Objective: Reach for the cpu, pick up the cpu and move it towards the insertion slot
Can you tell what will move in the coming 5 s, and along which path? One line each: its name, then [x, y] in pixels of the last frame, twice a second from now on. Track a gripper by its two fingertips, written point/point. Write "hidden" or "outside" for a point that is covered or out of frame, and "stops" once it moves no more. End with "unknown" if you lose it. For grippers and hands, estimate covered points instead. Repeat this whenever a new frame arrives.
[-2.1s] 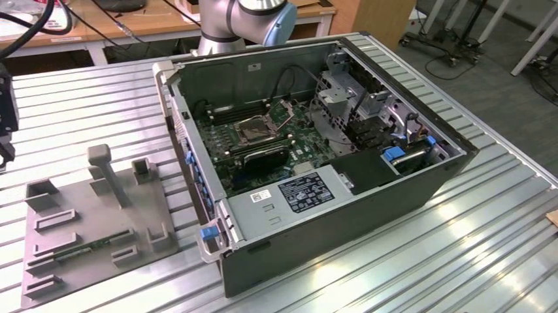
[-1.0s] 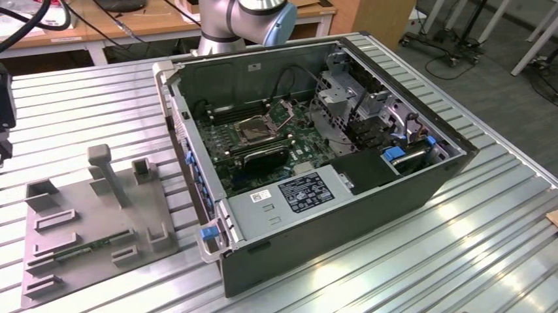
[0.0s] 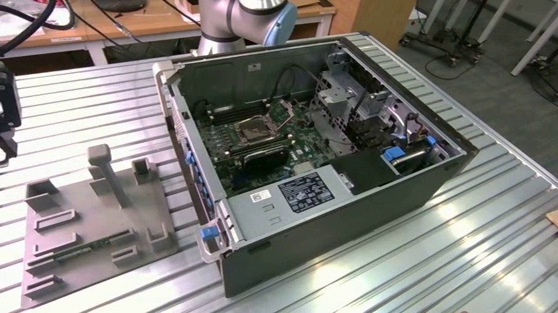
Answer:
square silver CPU chip: [0, 156] [0, 155] [0, 153] [0, 152] [2, 151] [9, 150] [15, 149] [21, 147] [27, 146] [33, 144] [39, 143]
black two-finger gripper: [0, 169]/[12, 156] [0, 168]/[17, 155] [0, 166]/[22, 153] [0, 165]/[28, 152] [0, 164]/[34, 151] [0, 162]/[40, 150] [0, 161]/[45, 149] [3, 159]/[51, 147] [6, 158]/[56, 146] [10, 156]/[62, 144] [15, 155]/[67, 143]

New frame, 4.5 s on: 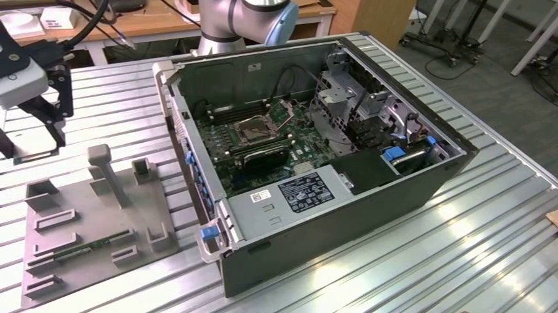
square silver CPU chip: [33, 144] [39, 143] [44, 142] [49, 141] [55, 140] [61, 139] [65, 138] [65, 138] [66, 138] [69, 137] [72, 136]
black two-finger gripper: [10, 156]/[62, 144] [15, 155]/[67, 143] [21, 154]/[72, 143] [27, 153]/[77, 142] [33, 152]/[82, 141] [39, 151]/[87, 139] [43, 150]/[91, 138] [43, 150]/[91, 138] [45, 149]/[92, 138] [48, 148]/[95, 137] [51, 148]/[98, 136]

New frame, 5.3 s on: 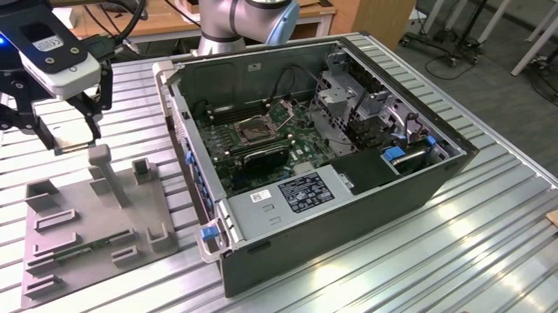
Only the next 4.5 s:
square silver CPU chip: [72, 136] [73, 136] [76, 136] [81, 135] [87, 134] [92, 132] [98, 131] [103, 130] [108, 129] [112, 129]
black two-finger gripper: [51, 148]/[98, 136] [51, 148]/[98, 136] [55, 147]/[102, 136] [60, 145]/[106, 135] [66, 144]/[111, 134] [72, 143]/[115, 132] [77, 142]/[120, 131] [83, 140]/[125, 130] [88, 139]/[130, 129] [92, 138]/[134, 129]

